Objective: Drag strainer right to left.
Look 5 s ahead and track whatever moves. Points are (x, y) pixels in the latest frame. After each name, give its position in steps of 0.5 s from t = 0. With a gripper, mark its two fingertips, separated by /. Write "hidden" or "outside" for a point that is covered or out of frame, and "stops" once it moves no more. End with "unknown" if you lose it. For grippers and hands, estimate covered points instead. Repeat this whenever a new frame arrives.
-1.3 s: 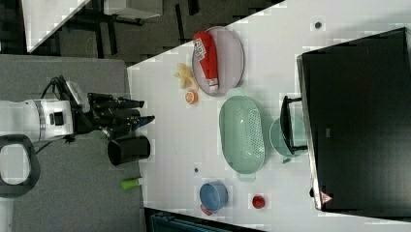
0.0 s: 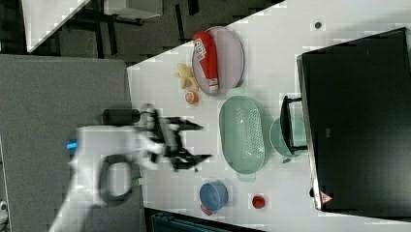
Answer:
green oval strainer: (242, 135) (242, 135) (242, 135) (235, 135) (225, 136) (214, 138) (201, 142) (189, 145) (182, 147) (176, 149) (170, 151)
black robot gripper: (204, 128)/(213, 156) (240, 140)/(244, 166) (244, 127)/(247, 153) (234, 126)/(236, 151) (219, 127)/(222, 151) (206, 129)/(209, 152) (195, 131)/(197, 153) (183, 133)/(185, 154) (180, 137)/(181, 157) (176, 141)/(178, 160) (172, 145)/(174, 164)

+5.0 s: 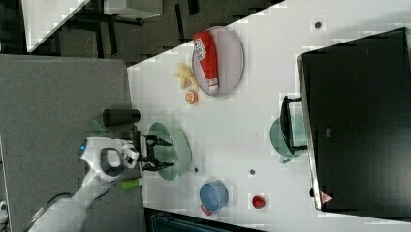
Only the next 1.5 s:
black robot gripper: (172, 145)/(174, 164) (138, 122)/(147, 153) (128, 108)/(144, 149) (179, 121)/(196, 161)

